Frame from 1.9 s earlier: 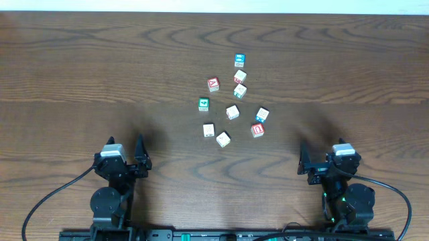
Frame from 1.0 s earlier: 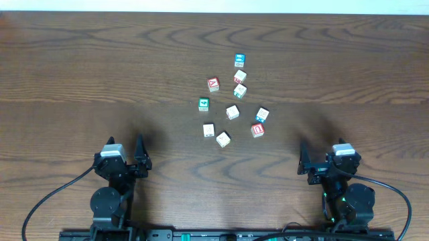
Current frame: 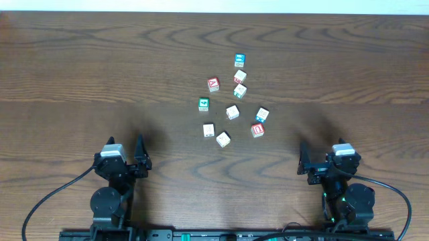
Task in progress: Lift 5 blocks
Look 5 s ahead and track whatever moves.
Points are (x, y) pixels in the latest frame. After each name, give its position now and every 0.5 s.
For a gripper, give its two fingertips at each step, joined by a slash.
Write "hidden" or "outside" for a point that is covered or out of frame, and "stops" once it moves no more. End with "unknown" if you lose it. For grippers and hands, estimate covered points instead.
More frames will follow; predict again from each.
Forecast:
robot's right gripper: (301, 144)/(337, 140) (301, 144)/(337, 140) (301, 144)/(337, 140) (301, 143)/(337, 139) (288, 148)/(320, 138) (286, 149)/(319, 137) (275, 119)/(307, 109) (246, 110)/(273, 100) (245, 127)/(270, 123) (250, 139)/(271, 134) (252, 132)/(264, 129)

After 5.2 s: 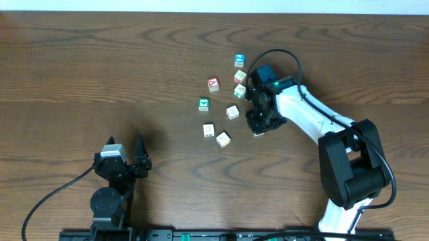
red-topped letter block: (257, 130) (259, 140) (246, 146) (241, 144) stops
robot's right gripper: (254, 130)/(260, 128) (256, 142)/(263, 141) (241, 146)/(248, 145) (235, 145)/(249, 144) (234, 144)/(255, 143) (224, 116)/(251, 115) (245, 102)/(270, 108) (249, 111)/(269, 119) (253, 108)/(269, 116) (258, 114)/(269, 119) (258, 111)/(266, 114)

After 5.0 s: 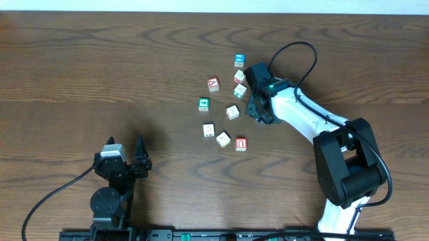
white block with blue side: (262, 115) (265, 123) hidden hidden hidden (256, 144) stops
robot's right gripper: (258, 111)/(266, 114) (261, 122)/(268, 123) (254, 130)/(262, 130) (251, 139)/(258, 139) (249, 141)/(260, 140) (248, 139)/(262, 139) (249, 129)/(270, 128) (228, 119)/(250, 111) (224, 113)/(240, 106) stops

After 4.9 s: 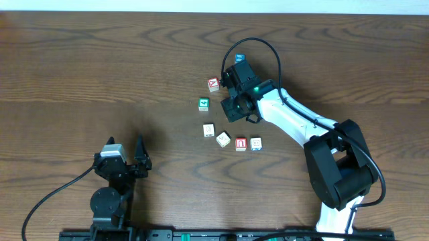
robot's right gripper: (226, 111)/(238, 106) (226, 111)/(238, 106) (226, 110)/(237, 106) (226, 110)/(238, 105) (226, 113)/(239, 108) (227, 112)/(237, 108) (233, 113)/(239, 111) (285, 101)/(294, 99) (271, 130)/(279, 130) (263, 140)/(270, 139) (259, 140)/(272, 139)

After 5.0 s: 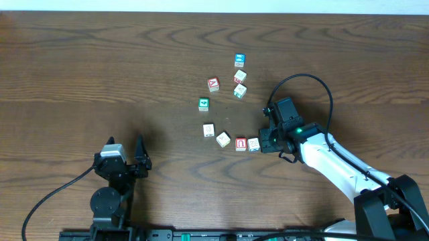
robot's left gripper: (113, 139)/(139, 136) (113, 139)/(139, 136) (113, 139)/(139, 136) (113, 139)/(139, 136) (111, 139)/(137, 136) (131, 138)/(156, 141) (155, 107)/(178, 111) (195, 121)/(217, 127) (206, 123)/(218, 125) (218, 126)/(219, 126) (216, 125)/(217, 125)
robot's right gripper: (259, 140)/(272, 139) (260, 139)/(273, 138) (250, 113)/(274, 109) (222, 122)/(236, 115) (233, 113)/(239, 110) (299, 100)/(303, 100) (288, 114)/(297, 113) (302, 114)/(310, 115) (294, 133)/(302, 134) stops

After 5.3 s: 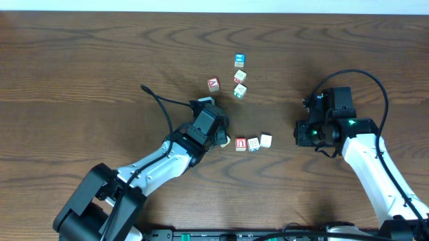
robot's left gripper: (216, 127)/(217, 127) (221, 132)/(222, 132) (223, 135)/(224, 135) (222, 136)/(223, 136) (221, 138)/(222, 138) (222, 128)/(224, 128) (207, 143)/(208, 143) (209, 150)/(210, 150) (219, 144)/(220, 144) (222, 139)/(223, 139) (212, 127)/(215, 127)

